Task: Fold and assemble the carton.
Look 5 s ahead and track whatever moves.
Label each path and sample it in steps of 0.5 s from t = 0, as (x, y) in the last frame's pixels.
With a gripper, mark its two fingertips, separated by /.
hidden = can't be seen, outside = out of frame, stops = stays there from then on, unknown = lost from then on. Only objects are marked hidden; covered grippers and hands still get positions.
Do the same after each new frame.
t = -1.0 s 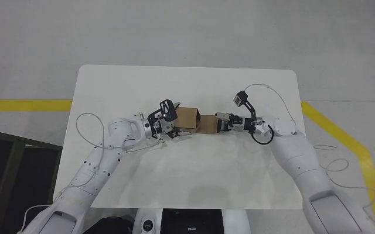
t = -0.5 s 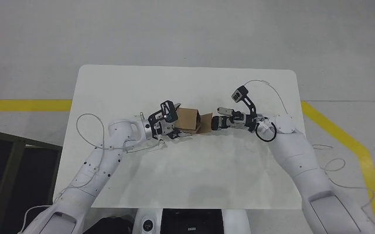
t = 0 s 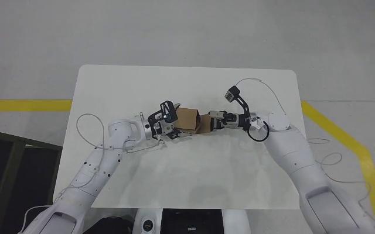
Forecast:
robot's right gripper: (210, 113)/(205, 124) (206, 111)/(198, 122) (204, 112)/(198, 121) (200, 118)/(199, 123) (199, 122)/(199, 126) (198, 123)/(199, 126) (198, 122)/(199, 125) (199, 123)/(200, 125) (197, 123)/(198, 125) (193, 123)/(195, 125) (198, 121)/(200, 123)

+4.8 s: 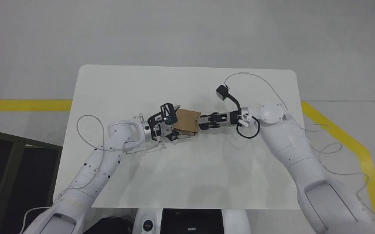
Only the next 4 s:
robot's left gripper: (179, 106)/(190, 138) (178, 106)/(190, 138) (179, 106)/(190, 138) (179, 106)/(190, 138) (164, 105)/(179, 134) (141, 86)/(164, 114) (130, 68)/(155, 94) (116, 55)/(143, 81) (116, 55)/(143, 80)
robot's right gripper: (196, 121)/(198, 123) (200, 123)/(200, 123) (195, 126)/(195, 126) (194, 125)/(194, 125) (203, 119)/(205, 121) (225, 105)/(224, 102) (266, 84)/(269, 73) (281, 75)/(291, 65) (281, 75)/(291, 65)

